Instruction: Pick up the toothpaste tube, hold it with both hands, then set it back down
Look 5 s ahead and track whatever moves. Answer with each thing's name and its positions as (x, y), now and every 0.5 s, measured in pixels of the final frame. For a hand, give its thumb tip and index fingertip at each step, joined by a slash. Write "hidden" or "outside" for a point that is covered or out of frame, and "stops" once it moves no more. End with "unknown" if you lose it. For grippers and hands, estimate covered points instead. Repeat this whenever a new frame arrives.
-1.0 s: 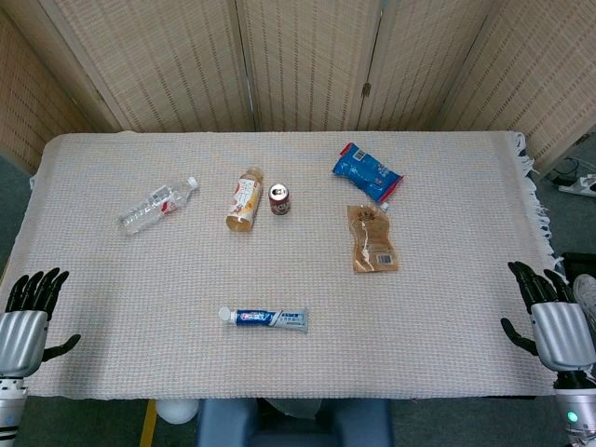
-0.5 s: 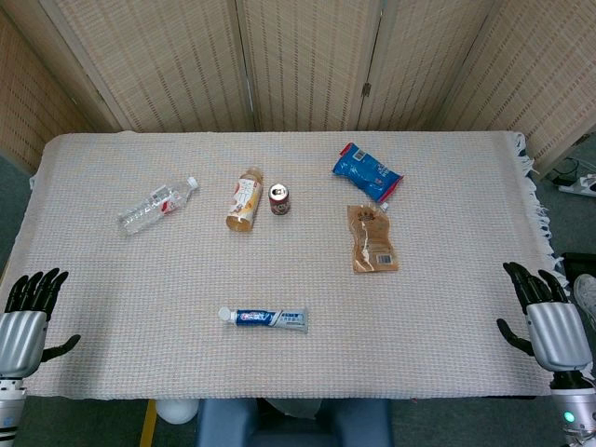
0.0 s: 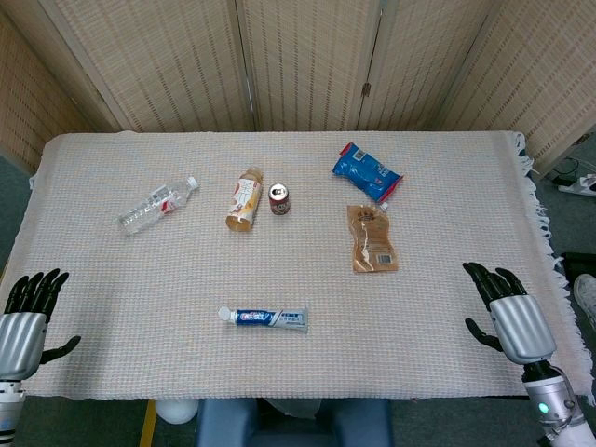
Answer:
blue and white toothpaste tube: (264, 318) (264, 318) (264, 318) (263, 317) (262, 314) (262, 313) (263, 313) (270, 305) (284, 290) stops
left robot hand: (80, 337)/(68, 274) (80, 342)/(68, 277) (83, 343)/(73, 278) (85, 344)/(77, 279) (83, 346)/(74, 281) (81, 346)/(71, 282) (83, 345)/(73, 281) (107, 333)/(107, 278) (170, 323)/(192, 287) (208, 324)/(237, 293) (224, 327)/(256, 297)
right robot hand: (467, 319)/(464, 264) (372, 323)/(350, 275) (312, 330)/(283, 285) (285, 329)/(256, 285) (274, 327)/(248, 289) (261, 323)/(245, 301) (259, 322)/(246, 305) (266, 313)/(255, 298) (283, 297)/(271, 282) stops

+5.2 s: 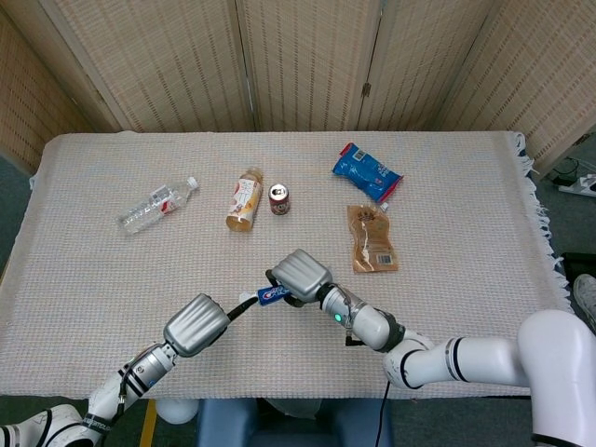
blue and white toothpaste tube: (287, 289) (286, 285) (286, 282) (281, 289) (266, 308) (243, 316) (237, 315) (242, 312) (268, 305) (284, 302) (285, 303)
left robot hand: (225, 328)/(257, 299) (216, 326)/(246, 296) (213, 323)/(236, 286) (205, 315)/(223, 261) (191, 304)/(209, 237) (221, 311)/(236, 244) (232, 314)/(247, 246) (228, 311)/(241, 244) (199, 304)/(207, 239) (180, 299)/(181, 238) (137, 292)/(116, 228)
right robot hand: (285, 297)/(273, 283) (284, 294)/(274, 280) (284, 290)/(276, 276) (279, 296)/(274, 280) (263, 316)/(259, 298) (239, 322)/(236, 304) (231, 321)/(228, 302) (235, 319)/(232, 301) (263, 312)/(258, 296) (283, 309)/(263, 281) (354, 272)/(333, 252)

